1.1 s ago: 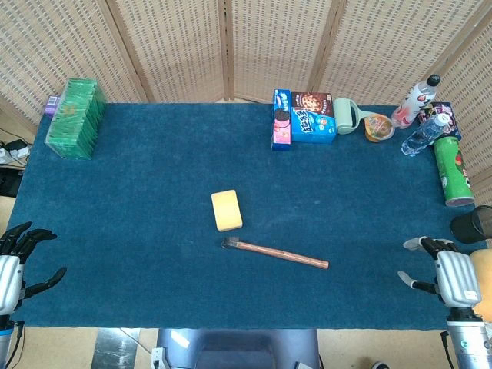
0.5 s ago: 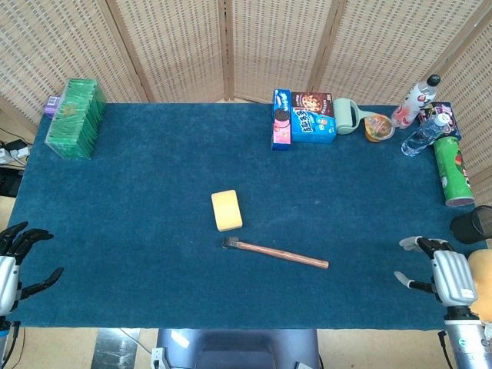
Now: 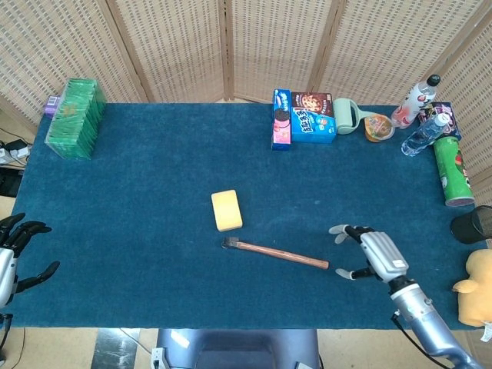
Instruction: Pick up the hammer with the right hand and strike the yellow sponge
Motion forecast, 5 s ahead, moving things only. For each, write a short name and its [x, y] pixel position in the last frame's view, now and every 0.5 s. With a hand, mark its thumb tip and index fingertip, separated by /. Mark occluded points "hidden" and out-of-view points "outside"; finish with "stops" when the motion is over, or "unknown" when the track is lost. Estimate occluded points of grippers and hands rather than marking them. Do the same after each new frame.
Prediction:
claw hammer with wooden handle: [275, 253] [275, 253] [275, 253] [276, 252] [277, 250] [271, 247] [257, 232] [254, 220] [266, 222] [249, 207] [249, 208]
left robot hand: [58, 263]/[51, 229] [60, 256]/[54, 222] [58, 254]/[52, 220] [49, 254]/[41, 222] [36, 257]/[26, 225] stops
right robot hand: [337, 271]/[330, 231] [304, 268]/[295, 234] [289, 269]/[280, 236] [281, 264]/[275, 240] [273, 255]/[272, 243] [266, 251]/[268, 242] [260, 239]/[264, 231] [257, 227]/[261, 219] [261, 226]/[264, 218] [250, 216]/[256, 206] [251, 215]/[257, 206]

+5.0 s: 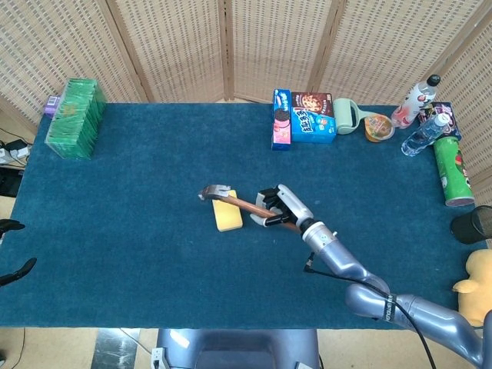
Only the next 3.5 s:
claw hammer with wooden handle: [249, 208] [274, 218] [277, 217] [288, 221] [313, 225] [321, 227] [324, 230] [324, 230]
left robot hand: [35, 258]/[25, 226] [35, 258]/[24, 226] [41, 258]/[32, 225] [49, 260]/[41, 227] [55, 260]/[47, 227] [62, 261]/[55, 227] [66, 262]/[59, 229] [65, 264]/[58, 231]
right robot hand: [251, 215]/[257, 206] [270, 223]/[272, 214] [271, 221]/[274, 213] [288, 227]/[293, 218] [313, 229]/[317, 221] [324, 232]/[321, 210] [343, 230]/[339, 204] [362, 228]/[362, 214]

